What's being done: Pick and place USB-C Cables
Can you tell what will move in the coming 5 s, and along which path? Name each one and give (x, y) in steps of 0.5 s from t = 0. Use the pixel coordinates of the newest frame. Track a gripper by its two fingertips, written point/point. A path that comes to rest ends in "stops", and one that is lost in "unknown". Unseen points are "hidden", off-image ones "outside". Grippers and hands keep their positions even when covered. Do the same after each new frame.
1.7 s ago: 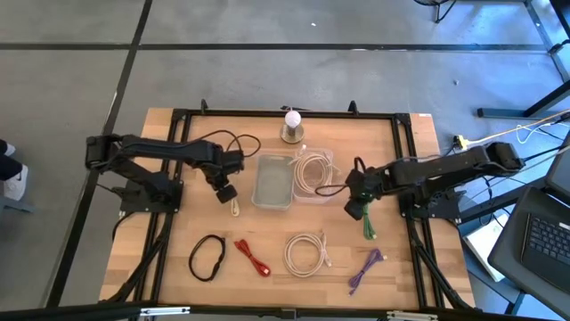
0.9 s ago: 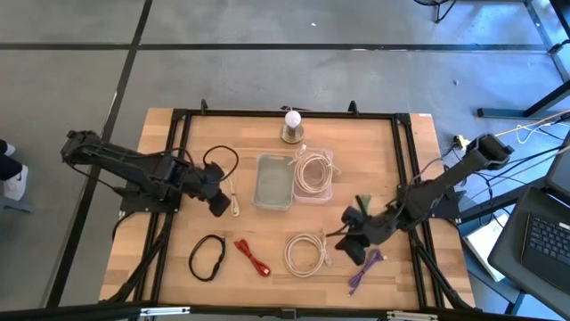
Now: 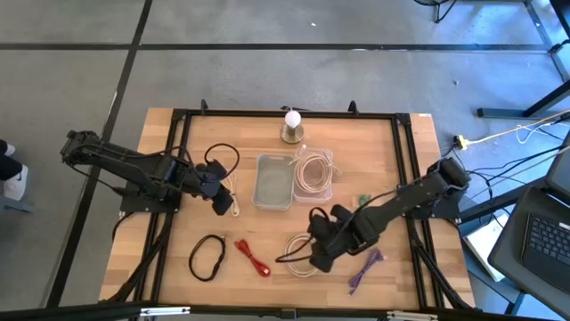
white coiled cable: (306, 254) (306, 254) (306, 254) (308, 240) (310, 221) (313, 183) (312, 174) (313, 174) (314, 172) stops
robot's left gripper: (229, 192)/(229, 192) (223, 183)/(223, 183) (218, 170)/(218, 170) (217, 169)/(218, 169) (217, 168)/(217, 168) (217, 168)/(218, 168) (217, 167)/(217, 167) (217, 166)/(217, 166) (217, 165)/(217, 165) (217, 166)/(217, 166) (202, 181)/(204, 183)
robot's right gripper: (318, 239)/(318, 239) (307, 251)/(313, 243) (304, 250)/(311, 236) (306, 240)/(311, 232) (331, 222)/(333, 221) (328, 156)/(330, 154) (320, 155)/(322, 153) (321, 160)/(323, 158) (323, 156)/(325, 154) (323, 150)/(332, 139) (331, 147)/(340, 137)

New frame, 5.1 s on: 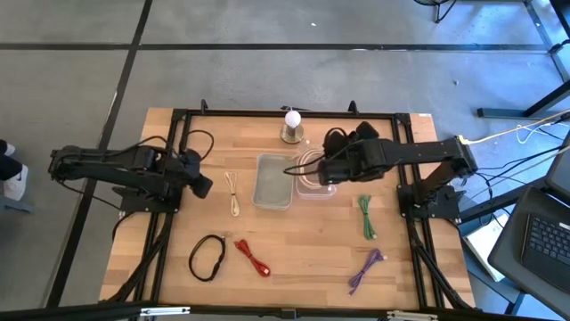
cream bundled cable: (232, 193) (232, 193) (232, 193) (235, 189) (237, 182) (240, 176) (256, 169) (266, 176) (270, 179) (274, 181) (276, 185)
robot's left gripper: (203, 181)/(205, 183) (208, 186)/(217, 188) (221, 194)/(232, 196) (227, 196)/(238, 198) (230, 193)/(232, 194) (237, 180)/(237, 180) (258, 167)/(258, 167) (266, 180)/(266, 180) (268, 180)/(268, 180) (268, 185)/(269, 185) (271, 189)/(271, 189)
robot's right gripper: (334, 148)/(343, 139) (337, 158)/(345, 150) (337, 161)/(344, 152) (336, 166)/(343, 157) stops

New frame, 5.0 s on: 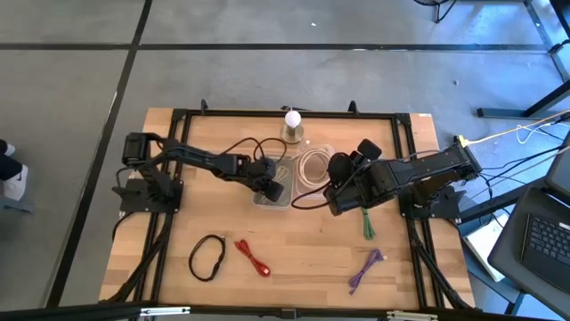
green bundled cable: (367, 217) (367, 217) (367, 217) (367, 217) (367, 217) (367, 217) (366, 212) (365, 207) (335, 165) (301, 155) (286, 154)
robot's left gripper: (271, 189)/(271, 189) (272, 187)/(276, 190) (273, 179)/(278, 183) (243, 155)/(246, 160) (231, 142)/(234, 148) (232, 141)/(235, 147) (232, 141)/(235, 147) (231, 140)/(234, 146) (249, 143)/(250, 150) (278, 152)/(276, 159) (278, 160)/(274, 169)
robot's right gripper: (336, 166)/(343, 157) (336, 166)/(343, 157) (339, 172)/(346, 162) (370, 216)/(379, 211) (370, 211)/(380, 209) (360, 212)/(368, 210) (362, 211)/(366, 210) (362, 202)/(362, 202) (333, 162)/(333, 162) (300, 156)/(300, 155) (283, 154)/(283, 153)

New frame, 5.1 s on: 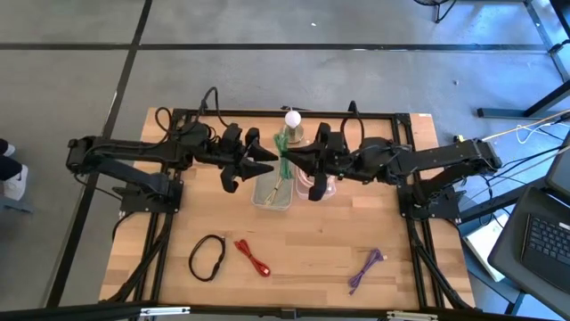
green bundled cable: (283, 154) (281, 152) (276, 155) (276, 158) (272, 154) (275, 165) (279, 175) (278, 182) (279, 184) stops
robot's left gripper: (278, 159)/(274, 168) (283, 153)/(280, 163) (284, 161)/(282, 166) (282, 165)/(281, 166) (276, 161)/(275, 162) (271, 166)/(272, 166) (275, 185)/(276, 186) (273, 189)/(273, 189) (277, 188)/(279, 189) (274, 175)/(279, 178) (231, 186)/(234, 191)
robot's right gripper: (283, 153)/(283, 152) (279, 150)/(279, 149) (275, 152)/(275, 152) (281, 154)/(283, 144) (329, 162)/(334, 149) (353, 163)/(361, 153) (353, 163)/(361, 154) (354, 165)/(361, 155) (353, 165)/(361, 155) (354, 165)/(361, 156) (354, 173)/(361, 163)

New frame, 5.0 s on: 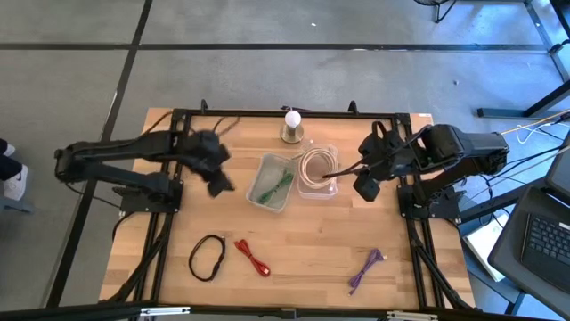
black coiled cable: (208, 258) (208, 258) (208, 258) (208, 258) (208, 258) (208, 258) (208, 258) (208, 258) (208, 258) (208, 258) (214, 222)
robot's left gripper: (231, 186)/(234, 191) (221, 201)/(221, 202) (247, 208)/(247, 208) (258, 206)/(258, 206) (241, 203)/(241, 203) (224, 199)/(224, 199) (224, 177)/(224, 177) (205, 213)/(206, 215) (202, 241)/(206, 246) (213, 260)/(218, 265) (214, 260)/(219, 266)
robot's right gripper: (354, 173)/(361, 163) (352, 170)/(359, 160) (351, 170)/(358, 161) (350, 170)/(357, 161) (355, 178)/(361, 169) (346, 269)/(351, 262) (323, 273)/(328, 269) (311, 236)/(313, 231) (331, 209)/(332, 203) (340, 203)/(340, 196) (341, 206)/(341, 199)

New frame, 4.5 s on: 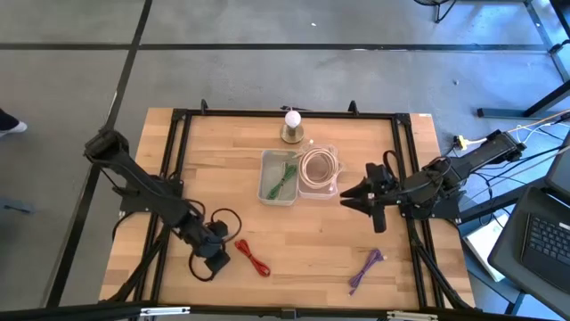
black coiled cable: (208, 258) (214, 222) (221, 187) (232, 156) (262, 148) (288, 161) (286, 163) (286, 163) (285, 156) (284, 151) (282, 151)
robot's left gripper: (213, 260)/(218, 265) (214, 260)/(219, 266) (225, 249)/(225, 250) (232, 158)/(232, 159) (265, 157)/(265, 158) (288, 172)/(287, 173) (288, 173)/(287, 174) (286, 174)/(285, 175) (283, 167)/(283, 167) (285, 162)/(284, 163) (282, 161)/(281, 162)
robot's right gripper: (340, 203)/(340, 196) (341, 206)/(341, 199) (341, 206)/(341, 199) (336, 192)/(336, 185) (319, 186)/(319, 177) (303, 182)/(304, 170) (284, 190)/(284, 178) (291, 188)/(291, 176) (301, 191)/(300, 180) (300, 190)/(299, 179) (292, 190)/(291, 178)

